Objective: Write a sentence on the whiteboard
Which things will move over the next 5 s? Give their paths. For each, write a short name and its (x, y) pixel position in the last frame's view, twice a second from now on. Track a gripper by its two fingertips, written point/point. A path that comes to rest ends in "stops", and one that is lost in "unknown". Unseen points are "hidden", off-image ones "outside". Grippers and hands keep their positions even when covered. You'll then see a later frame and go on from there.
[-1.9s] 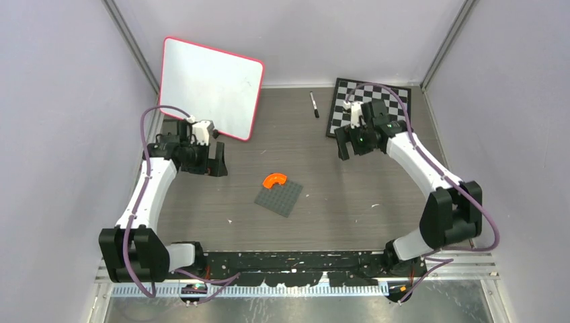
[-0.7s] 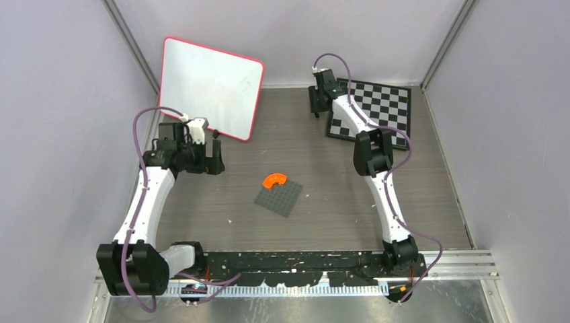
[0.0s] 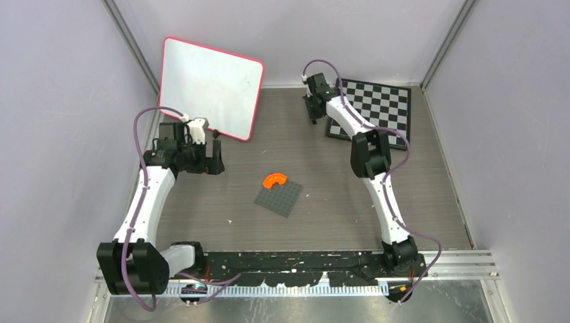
red-framed whiteboard: (209, 87) (209, 87) (209, 87) (209, 87) (209, 87) (211, 87) (244, 96) (286, 108) (312, 119) (322, 125) (323, 126)
white marker pen: (312, 110) (326, 115) (368, 138) (379, 146) (379, 145) (383, 144) (389, 144) (396, 144) (399, 145) stops
black marker cap: (314, 120) (333, 126) (374, 151) (385, 160) (385, 159) (388, 158) (395, 159) (402, 159) (405, 161) stops
robot's left gripper: (199, 165)/(224, 167) (200, 156)/(221, 159) (210, 142)/(222, 146) (210, 127)/(221, 130) (212, 130)/(220, 132) (218, 131)/(219, 132) (242, 136)/(243, 137) (284, 152)/(286, 153) (311, 167)/(312, 168) (316, 180)/(327, 187) (302, 187)/(313, 196)
robot's right gripper: (313, 118)/(313, 118) (330, 121)/(330, 121) (379, 152)/(380, 152) (383, 156)/(384, 156) (385, 154)/(385, 154) (388, 153)/(389, 153) (392, 153)/(392, 153) (401, 154)/(402, 154) (405, 156)/(405, 156) stops

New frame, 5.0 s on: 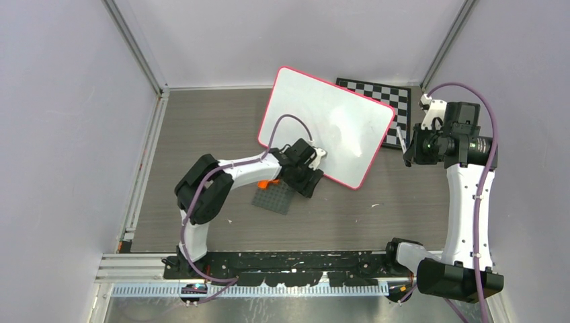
red-framed whiteboard: (323, 126) (323, 126) (323, 126) (323, 127) (316, 130) (309, 130) (310, 130) (310, 127) stops
white marker pen: (403, 146) (405, 147) (407, 154) (406, 164) (401, 176) (392, 182) stops
black marker cap: (408, 161) (410, 162) (410, 168) (410, 178) (406, 187) (397, 190) (392, 193) stops
orange curved piece: (269, 182) (225, 188) stops
dark grey studded baseplate: (274, 195) (241, 193) stops
robot's left gripper: (299, 187)/(311, 195) (251, 171)/(263, 174) (277, 151)/(288, 156) (285, 156)/(289, 158) (281, 167)/(282, 167) (281, 172)/(283, 172) (281, 172)/(283, 172) (291, 171)/(296, 171) (293, 179)/(312, 181) (268, 169)/(290, 175) (232, 141)/(257, 141)
robot's right gripper: (408, 157)/(408, 157) (410, 157)/(410, 157) (410, 163)/(411, 163) (410, 170)/(411, 170) (405, 184)/(406, 184) (396, 187)/(396, 187) (386, 188)/(397, 190) (379, 171)/(396, 172) (351, 167)/(365, 165) (338, 169)/(351, 166) (333, 168)/(341, 166)

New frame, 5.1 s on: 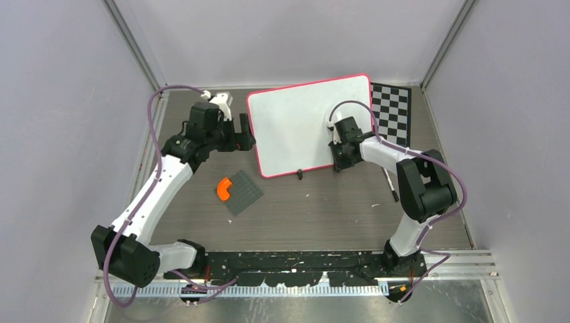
red-framed whiteboard: (313, 125) (309, 128) (304, 137) stops
white marker pen: (391, 185) (391, 185) (391, 185) (391, 185) (391, 185) (391, 185) (391, 186) (378, 155) (354, 110) (324, 112) (320, 116)
black marker cap: (395, 196) (395, 196) (395, 196) (395, 196) (395, 196) (395, 196) (395, 197) (378, 167) (348, 125) (314, 128) (309, 131)
robot's left gripper: (229, 140)/(254, 140) (220, 140)/(245, 136) (221, 140)/(246, 136) (228, 131)/(251, 132) (228, 127)/(251, 130) (225, 128)/(249, 131) (224, 128)/(248, 131) (222, 123)/(247, 126) (243, 118)/(262, 125) (289, 136)/(304, 145) (303, 135)/(310, 139)
robot's right gripper: (336, 169)/(339, 168) (333, 172)/(336, 172) (328, 181)/(337, 178) (339, 176)/(360, 167) (378, 180)/(399, 175) (386, 181)/(396, 178) (386, 182)/(391, 181) (392, 168)/(393, 168) (352, 99)/(353, 100) (325, 111)/(325, 111) (319, 117)/(319, 117)

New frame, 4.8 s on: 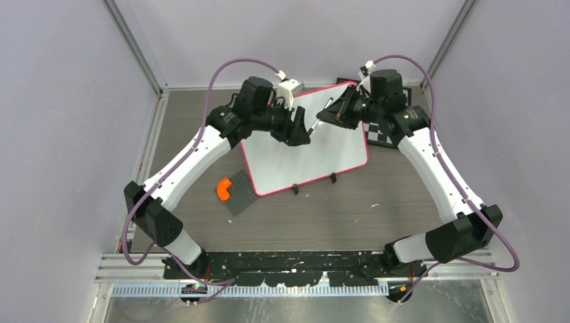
white marker pen: (321, 116) (317, 125) (311, 145) (312, 162) (316, 166) (318, 168) (319, 168) (321, 164) (334, 150) (355, 132) (352, 126)
black marker cap: (310, 131) (303, 139) (292, 155) (291, 167) (294, 170) (296, 172) (296, 173) (287, 174) (252, 164) (207, 158) (198, 164)
robot's left gripper: (299, 133)/(311, 140) (302, 139)/(304, 140) (282, 160)/(283, 162) (290, 172)/(290, 174) (293, 175)/(293, 177) (295, 176)/(295, 178) (296, 179)/(296, 181) (295, 178)/(295, 180) (253, 171)/(254, 173) (203, 162)/(205, 162) (197, 169)/(199, 170)
robot's right gripper: (319, 117)/(320, 117) (314, 119)/(321, 123) (313, 143)/(318, 147) (308, 163)/(311, 163) (308, 170)/(312, 169) (308, 172)/(311, 171) (309, 171)/(311, 170) (312, 170)/(313, 169) (332, 150)/(333, 149) (351, 129)/(353, 129) (342, 125)/(344, 125)

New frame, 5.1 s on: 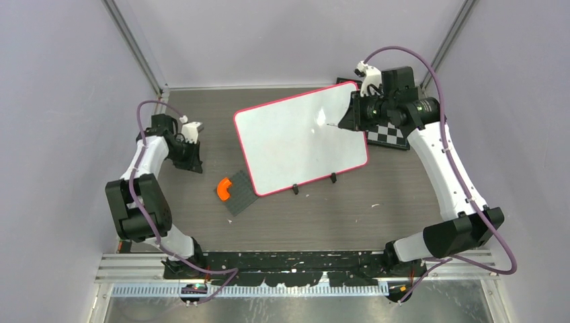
white marker pen: (348, 126) (340, 125) (324, 124) (308, 125) (294, 128) (280, 125) (268, 116) (263, 116) (262, 117) (262, 115) (262, 112)
black marker cap: (199, 166) (196, 176) (195, 180) stops
robot's left gripper: (199, 170)/(200, 171) (195, 178)/(197, 178) (192, 183)/(198, 184) (186, 166)/(208, 169) (199, 126)/(218, 127) (226, 126)/(234, 126) (227, 116)/(231, 115) (230, 117)/(233, 115) (232, 114)/(235, 112) (234, 111)/(237, 110) (239, 113)/(240, 113)
robot's right gripper: (341, 125)/(343, 125) (333, 125)/(335, 124) (322, 120)/(323, 118) (299, 126)/(301, 125) (287, 127)/(288, 125) (272, 125)/(274, 124) (257, 116)/(259, 114) (251, 118)/(253, 117) (252, 119)/(254, 117) (253, 117)/(255, 116) (252, 114)/(253, 113)

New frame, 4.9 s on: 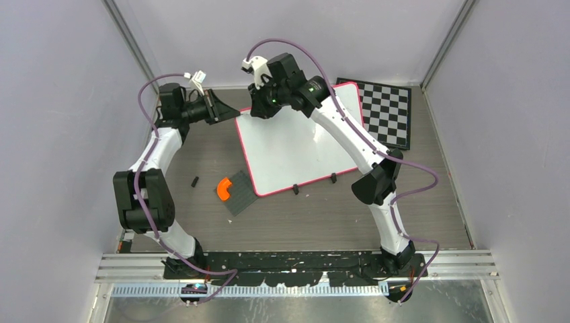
white marker pen: (262, 112) (261, 114) (262, 128) (262, 127) (261, 117) (262, 118) (265, 120) (264, 121) (264, 122) (269, 121) (270, 121)
robot's right gripper: (252, 114)/(254, 113) (252, 117)/(253, 115) (254, 130)/(256, 129) (254, 131)/(255, 129) (252, 119)/(254, 117) (255, 117)/(257, 116) (256, 122)/(258, 121) (254, 122)/(255, 121) (254, 124)/(256, 122) (259, 123)/(261, 121) (261, 122)/(263, 121)

